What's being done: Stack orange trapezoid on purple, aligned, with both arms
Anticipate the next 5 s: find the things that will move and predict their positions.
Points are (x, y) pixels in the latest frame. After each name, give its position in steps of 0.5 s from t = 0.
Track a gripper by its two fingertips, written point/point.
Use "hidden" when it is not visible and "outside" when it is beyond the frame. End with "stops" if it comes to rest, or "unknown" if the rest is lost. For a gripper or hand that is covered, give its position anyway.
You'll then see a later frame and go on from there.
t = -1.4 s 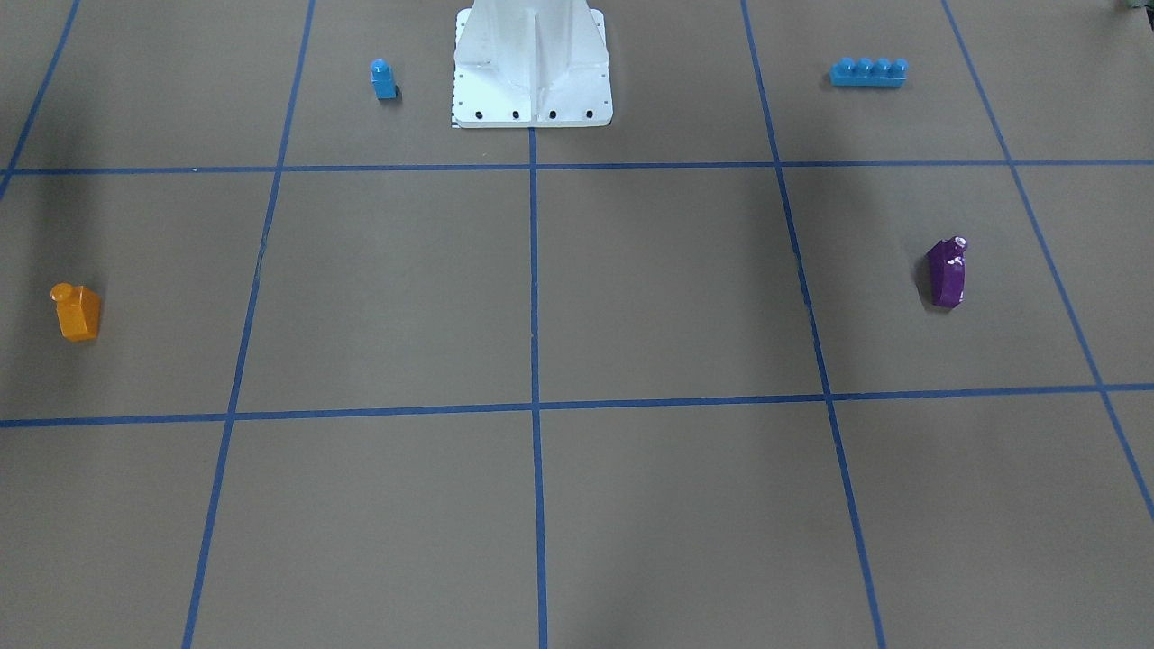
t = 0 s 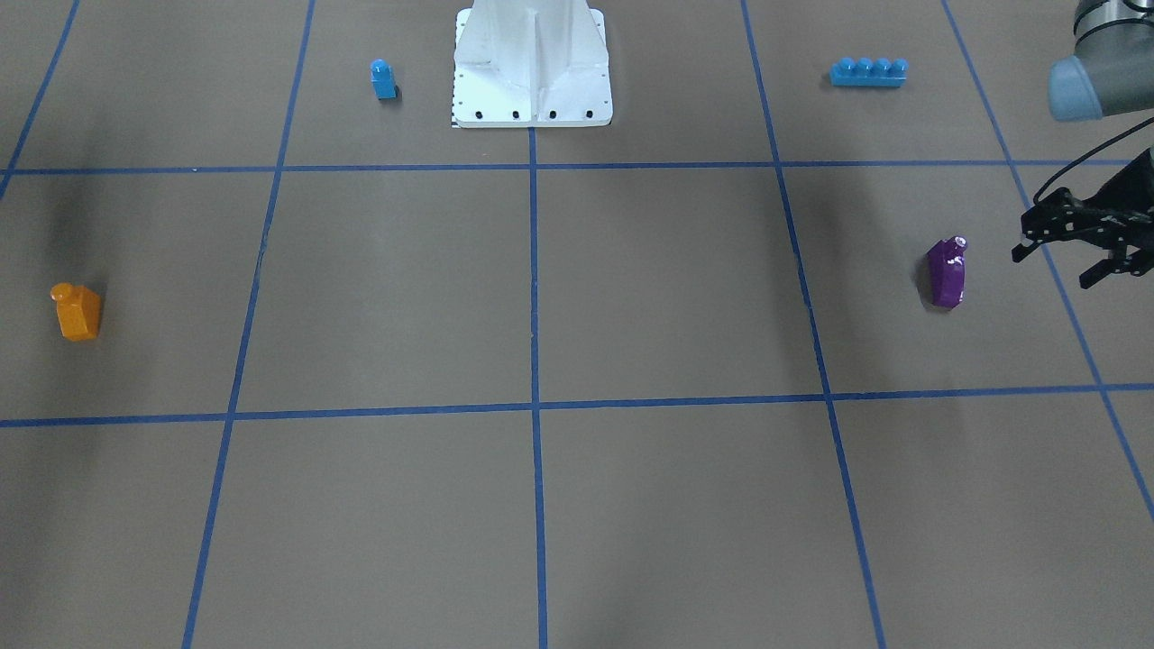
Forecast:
purple trapezoid block: (947, 272) (947, 272) (947, 272) (945, 272) (940, 272) (889, 276) (788, 281) (670, 285) (553, 289) (523, 294) (535, 299)
robot's left gripper: (1081, 289)/(1017, 264) (1014, 286)/(955, 271) (984, 285)/(934, 274) (959, 282)/(930, 276) (949, 280)/(928, 275) (886, 281)/(863, 278) (652, 259)/(628, 257) (533, 265)/(511, 264) (517, 287)/(494, 287) (537, 305)/(514, 306) (544, 304)/(521, 305)

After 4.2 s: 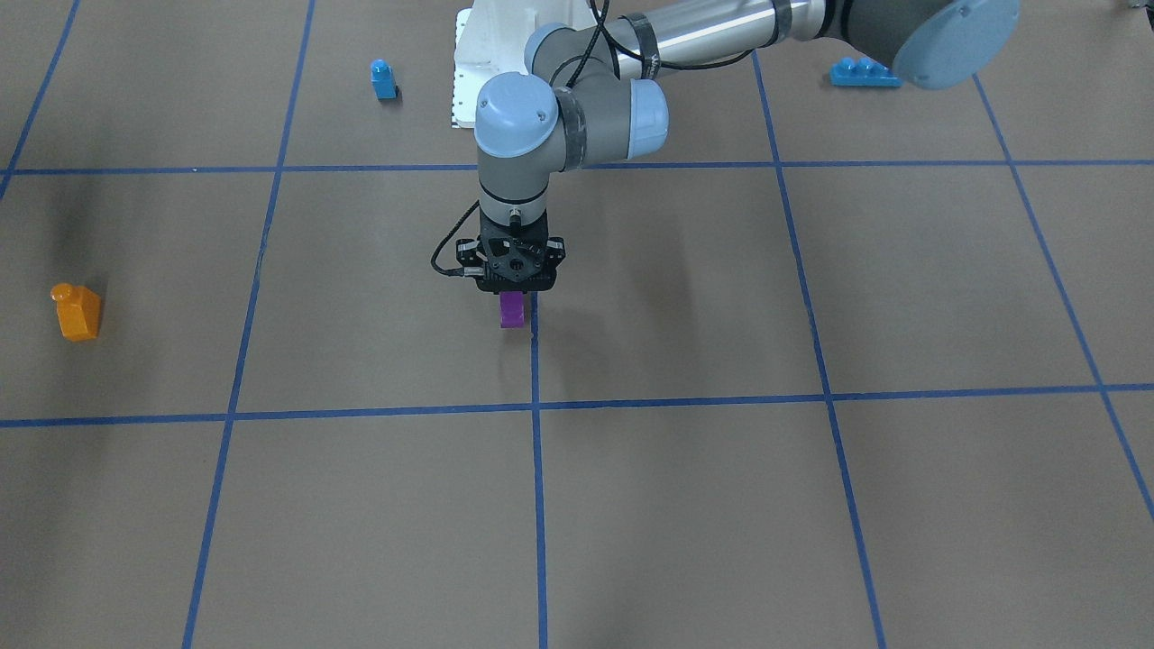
purple trapezoid block: (512, 290) (529, 297) stops
robot's left gripper: (522, 295)/(499, 295) (542, 306)/(519, 307) (543, 303)/(520, 304) (543, 302)/(520, 302) (546, 303)/(523, 303) (549, 303)/(526, 303) (558, 301)/(511, 300) (615, 242)/(549, 234) (835, 225)/(764, 204) (952, 240)/(876, 212) (957, 240)/(881, 211)
robot's right gripper: outside outside outside outside outside outside outside outside (18, 266)/outside (83, 289)/(14, 307) (86, 301)/(22, 314)

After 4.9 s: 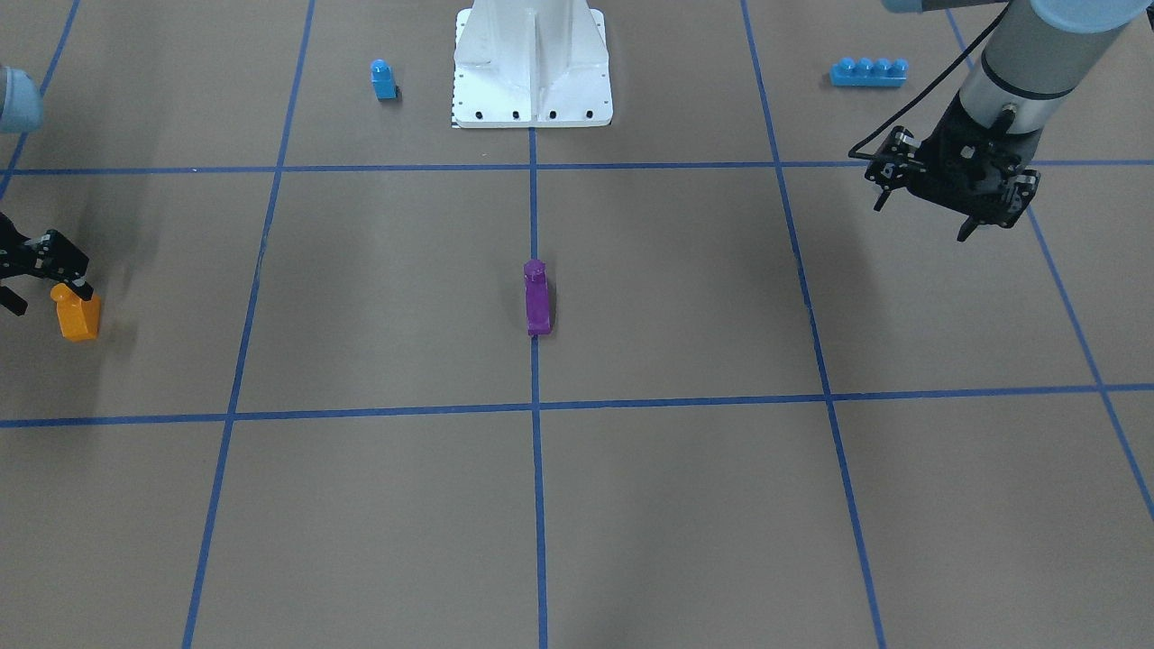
orange trapezoid block: (76, 312) (76, 312) (76, 312) (120, 322) (178, 335) (258, 337) (401, 309) (503, 288) (519, 281) (534, 274) (535, 271)
robot's right gripper: (86, 299)/(22, 313) (86, 307)/(40, 316) (96, 309)/(52, 318) (99, 313)/(74, 318) (160, 347)/(134, 353) (288, 327)/(260, 332) (446, 292)/(419, 295) (532, 284)/(507, 286) (548, 280)/(524, 282) (546, 274)/(522, 275) (548, 270)/(525, 271)

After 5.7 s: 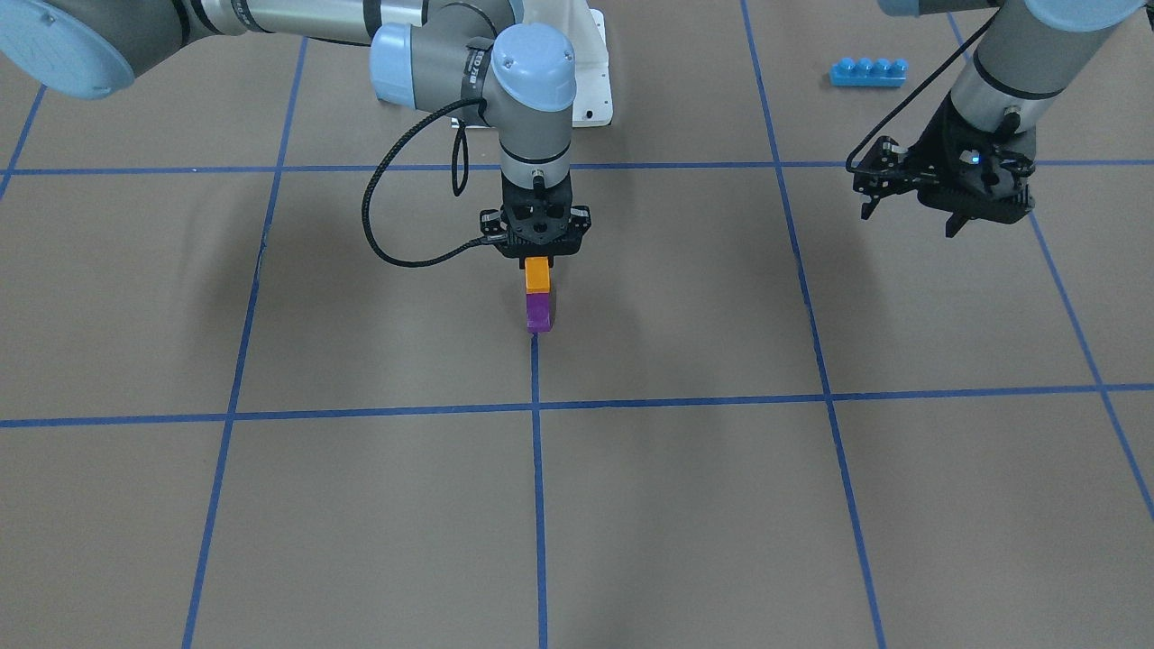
purple trapezoid block: (537, 296) (537, 296) (537, 296) (539, 295) (541, 293) (547, 290) (562, 282) (562, 288) (559, 295) stops
orange trapezoid block: (537, 267) (537, 268) (536, 270) (537, 270) (539, 268) (545, 265) (561, 257) (558, 261) (553, 267) stops
robot's right gripper: (547, 268)/(524, 269) (544, 271)/(521, 272) (544, 273)/(521, 274) (545, 271)/(522, 273) (545, 271)/(523, 272) (557, 267)/(517, 269) (572, 257)/(509, 262) (567, 259)/(502, 264) (559, 264)/(495, 269) (563, 266)/(498, 272) (550, 267)/(479, 276)

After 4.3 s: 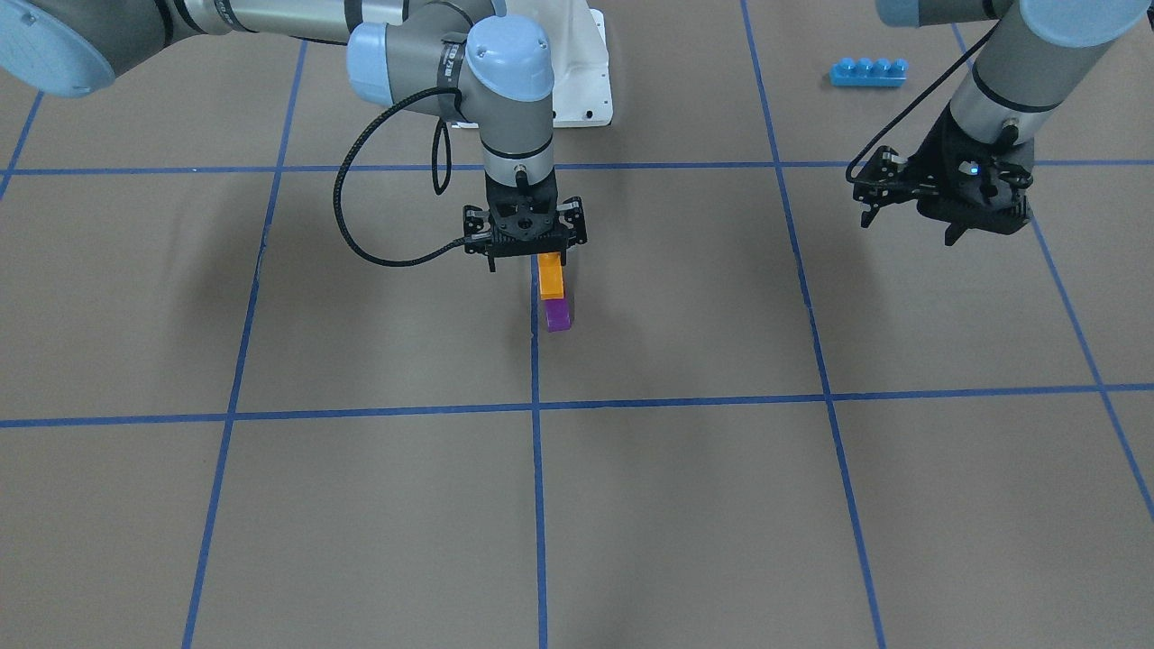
robot's left gripper: (943, 245)/(867, 227) (944, 245)/(867, 228) (969, 242)/(894, 229) (1058, 235)/(979, 231) outside/(1089, 196) outside/(1152, 185) outside outside stops
robot's right gripper: (561, 266)/(496, 272) (565, 263)/(497, 271) (461, 291)/(385, 303) (242, 335)/(155, 356) outside outside outside outside outside stops

